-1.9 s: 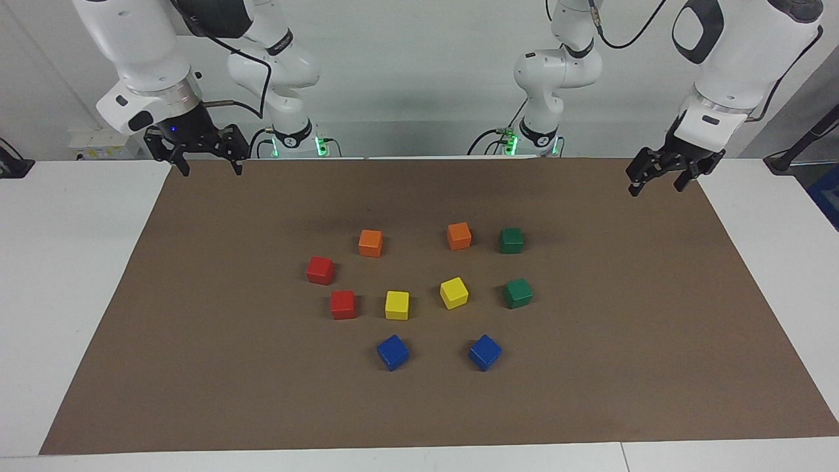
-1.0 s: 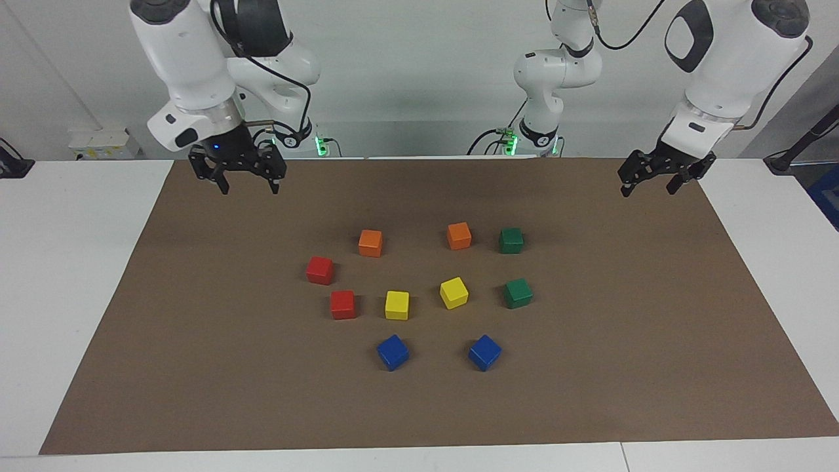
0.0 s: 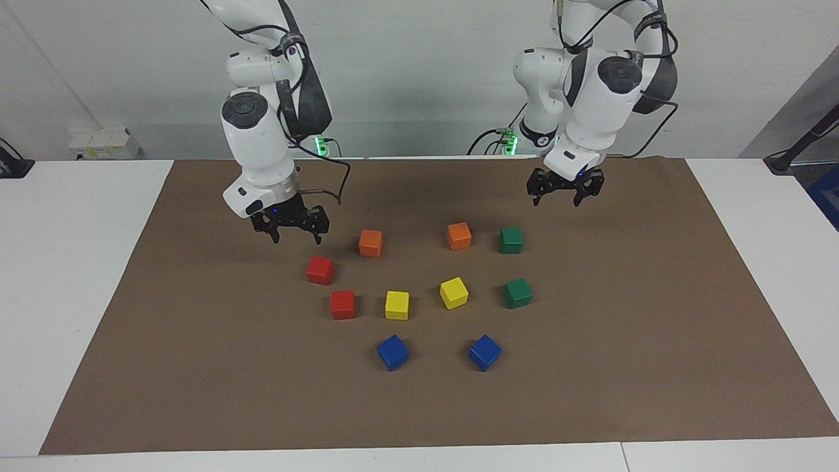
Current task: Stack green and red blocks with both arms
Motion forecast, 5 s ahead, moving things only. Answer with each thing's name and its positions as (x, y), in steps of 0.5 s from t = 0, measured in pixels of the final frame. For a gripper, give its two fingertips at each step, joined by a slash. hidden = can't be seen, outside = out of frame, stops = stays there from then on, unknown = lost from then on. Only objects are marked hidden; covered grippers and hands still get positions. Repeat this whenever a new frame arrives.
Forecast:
red cube: (320, 270) (320, 270) (320, 270) (320, 270) (272, 278) (233, 285) stops
green cube: (510, 240) (510, 240) (510, 240) (510, 240) (510, 240) (507, 240) (510, 242) (634, 253) stops
robot's left gripper: (521, 210)/(557, 210) (511, 232)/(545, 231) (505, 246)/(538, 245) (499, 248)/(532, 247) (490, 247)/(520, 246) (495, 248)/(514, 247) (532, 258)/(550, 257) (625, 258)/(644, 257) (627, 264)/(646, 263) (627, 264)/(650, 264) (647, 257)/(684, 259)
robot's right gripper: (286, 248)/(323, 251) (291, 260)/(326, 264) (295, 271)/(330, 275) (310, 275)/(340, 278) (264, 285)/(285, 284) (219, 293)/(241, 291) (218, 298)/(241, 295) (204, 284)/(243, 278) (279, 268)/(320, 274) (310, 293)/(350, 297) (329, 302)/(367, 304)

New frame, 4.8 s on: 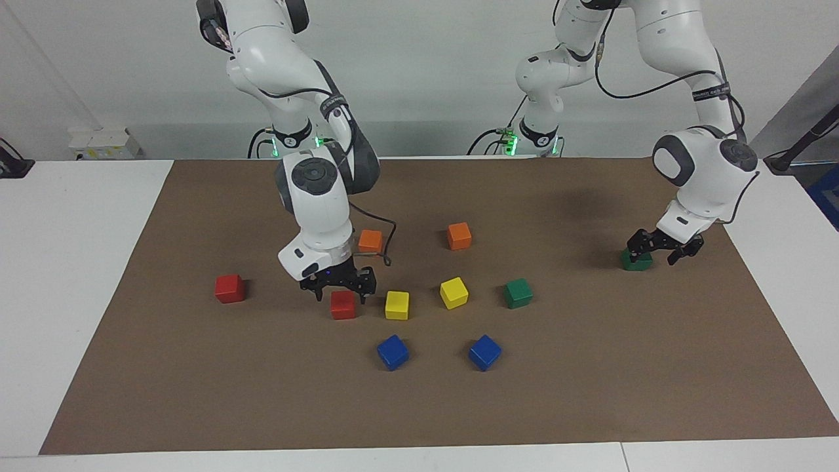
red cube: (342, 304) (342, 304) (342, 304) (320, 299) (266, 280) (222, 264) (214, 267) (210, 270) (214, 276) (218, 278) (221, 279)
green cube: (518, 292) (518, 292) (518, 292) (518, 292) (518, 292) (522, 292) (532, 291) (555, 287) (638, 260) (653, 253) (651, 250)
robot's left gripper: (637, 260)/(672, 263) (633, 261)/(671, 260) (554, 280)/(588, 271) (514, 303)/(545, 292) (509, 307)/(540, 296) (503, 302)/(535, 293) (505, 301)/(523, 296) (566, 284)/(586, 281) (635, 257)/(656, 258) stops
robot's right gripper: (323, 299)/(362, 301) (327, 302)/(365, 303) (325, 306)/(358, 306) (294, 295)/(317, 295) (211, 266)/(236, 263) (217, 268)/(241, 264) (202, 269)/(226, 267) (204, 275)/(227, 272) (207, 279)/(230, 277) stops

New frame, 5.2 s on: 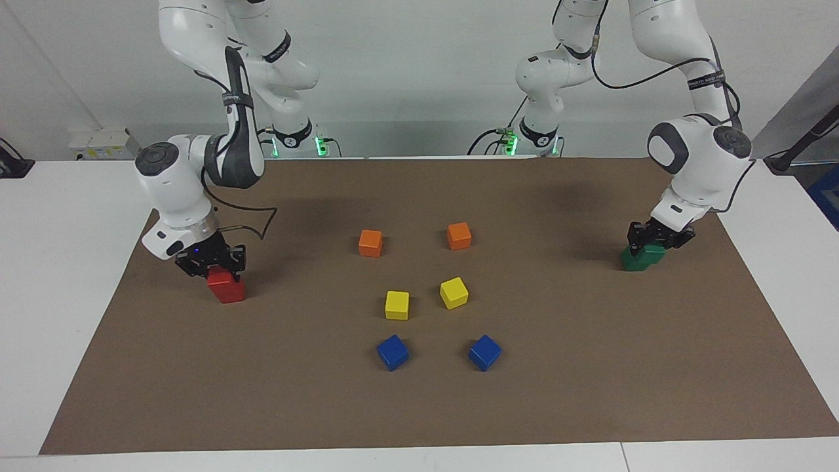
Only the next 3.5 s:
robot's left gripper: (635, 254)/(655, 255) (636, 253)/(655, 254) (629, 251)/(663, 252) (653, 242)/(690, 244) (674, 210)/(713, 206) (656, 182)/(695, 177) (642, 168)/(684, 164) (652, 183)/(694, 178)
robot's right gripper: (214, 282)/(236, 280) (203, 282)/(241, 278) (201, 256)/(244, 254) (201, 183)/(247, 182) (187, 161)/(236, 160) (187, 162)/(235, 161) (187, 167)/(234, 167) (189, 172)/(236, 171)

